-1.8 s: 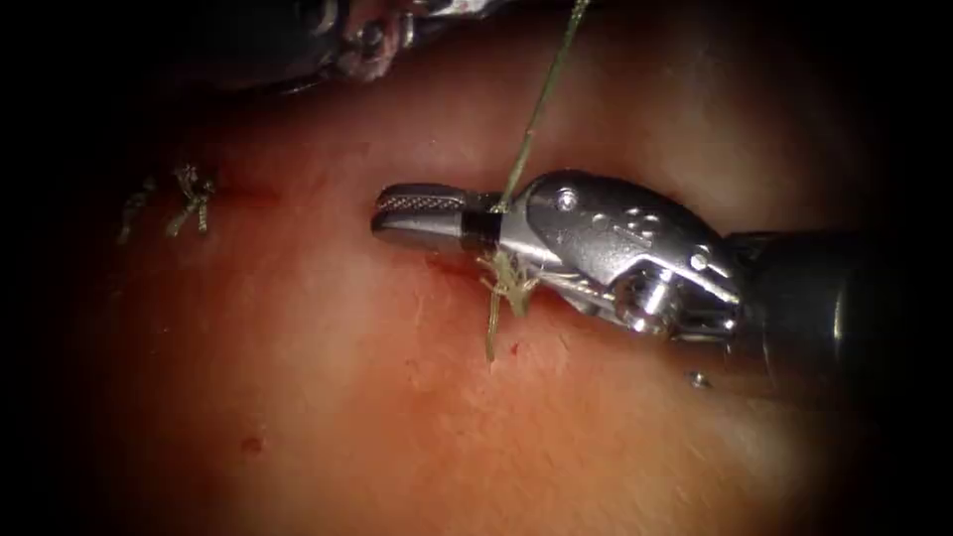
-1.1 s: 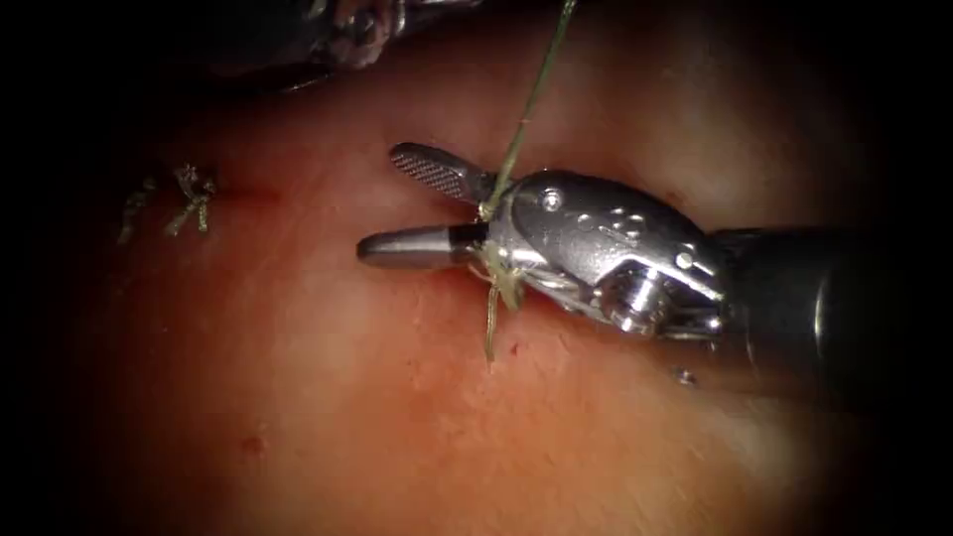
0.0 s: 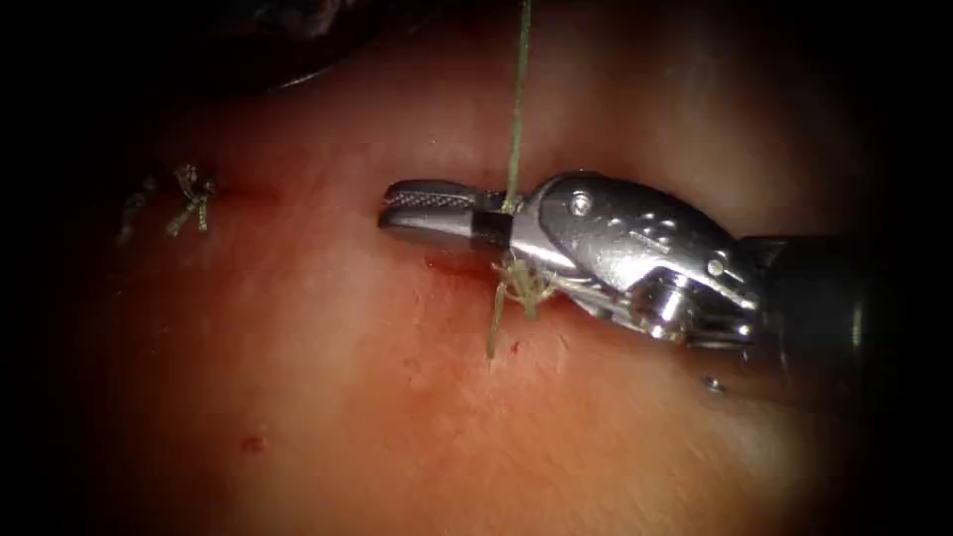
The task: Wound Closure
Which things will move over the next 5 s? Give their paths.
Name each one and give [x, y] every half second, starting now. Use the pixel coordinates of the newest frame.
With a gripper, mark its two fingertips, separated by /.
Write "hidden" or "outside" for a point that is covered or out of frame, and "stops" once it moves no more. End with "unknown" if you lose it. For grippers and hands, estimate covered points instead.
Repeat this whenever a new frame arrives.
long green suture thread: [517, 131] [502, 131] [508, 131] [497, 110] [470, 88] [434, 82] [525, 80] [616, 79] [619, 80] stops
short green suture piece: [527, 295] [497, 292] [508, 298] [532, 316] [549, 330] [533, 320] [531, 317] [529, 314] [529, 313] [542, 328] [536, 316]
knotted suture stitch: [505, 278] [485, 277] [493, 281] stops
curved metal needle: [296, 80] [296, 80] [296, 80] [294, 71] [291, 62] [286, 67] [284, 76] [283, 85] [290, 82] stops
left gripper: outside outside outside outside outside outside outside [551, 0]/[584, 24] [473, 129]/[463, 242] [526, 335]/[515, 465] [555, 327]/[552, 389]
right gripper: [386, 191]/[378, 220] [372, 158]/[345, 250] [374, 184]/[361, 229] [379, 216]/[372, 241] [392, 226]/[381, 266] [452, 173]/[426, 289] [574, 182]/[553, 296] [697, 191]/[681, 304] [696, 198]/[678, 310] [691, 203]/[673, 314] [675, 207]/[655, 319]

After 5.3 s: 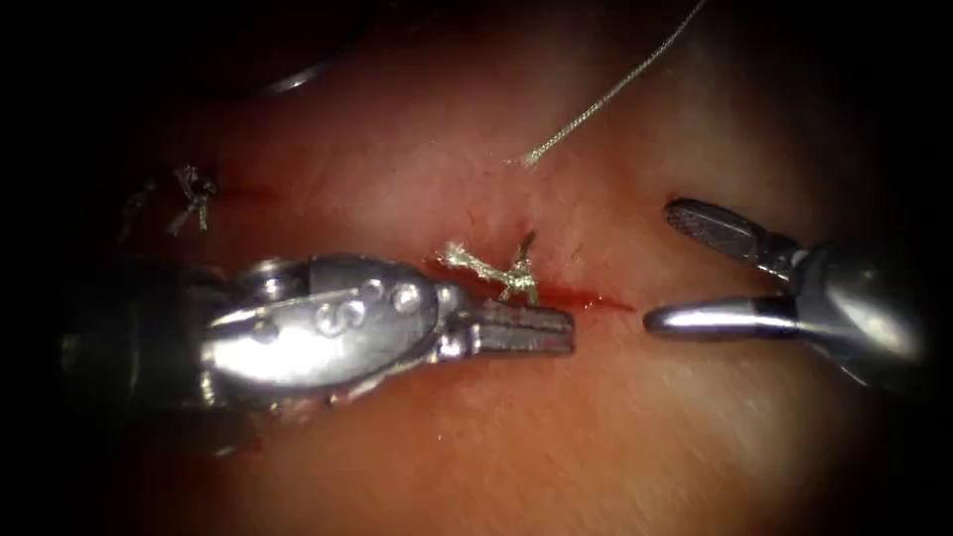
short green suture piece: [533, 310] [474, 243] [457, 232] [473, 240] [485, 246] [488, 249] [496, 249] [489, 242] [481, 233] [478, 224] [457, 208]
knotted suture stitch: [499, 284] [488, 283] [485, 281] [480, 283] [476, 285] [477, 285] [481, 283] [480, 282] [478, 282] [479, 280] [466, 276]
left gripper: [573, 322]/[573, 344] [502, 198]/[502, 222] [485, 185]/[485, 205] [507, 198]/[509, 220] [524, 208]/[527, 232] [527, 209]/[530, 234] [534, 213]/[536, 239] [528, 198]/[531, 223] [520, 185]/[521, 210] [510, 173]/[510, 198] [487, 151]/[487, 176]
right gripper: [666, 210]/[645, 322] [541, 237]/[518, 360] [476, 219]/[441, 328] [425, 218]/[392, 313] [384, 219]/[353, 304] [383, 229]/[354, 303] [373, 248]/[364, 275] [376, 233]/[358, 285] [373, 228]/[351, 295] [375, 226]/[358, 284] [362, 205]/[339, 288]

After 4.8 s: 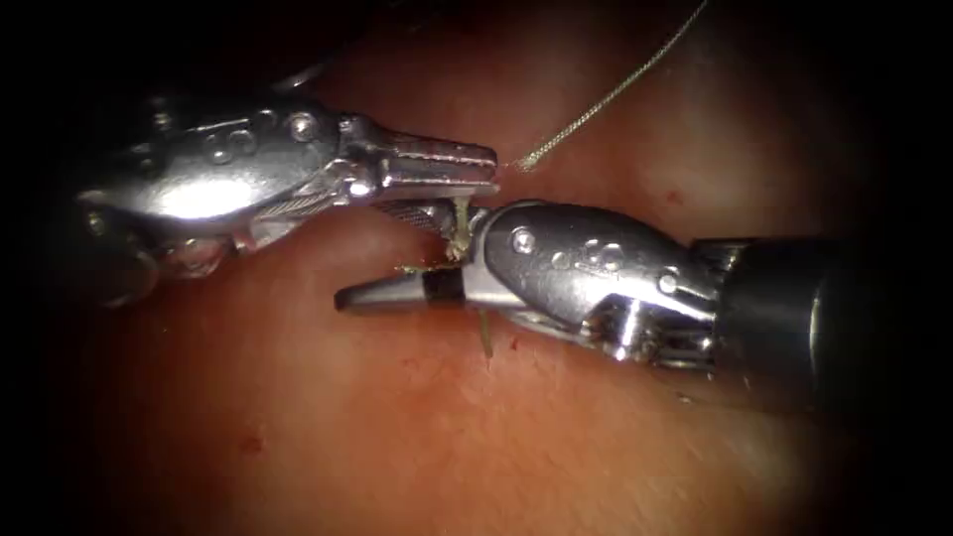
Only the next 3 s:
short green suture piece: [462, 213] [450, 201] [417, 162] [384, 123] [370, 106] stops
knotted suture stitch: [468, 277] [465, 274] [475, 278] [486, 281] stops
left gripper: [496, 156]/[496, 182] [475, 143]/[475, 167] [438, 106]/[438, 123] [401, 68]/[401, 79] [369, 57]/[365, 108] [348, 74]/[350, 189] [343, 95]/[360, 240]
right gripper: [366, 198]/[335, 301] [356, 214]/[344, 270] [423, 212]/[408, 299] [490, 209]/[472, 329] [596, 221]/[578, 347] [672, 230]/[653, 346] [667, 225]/[646, 335]

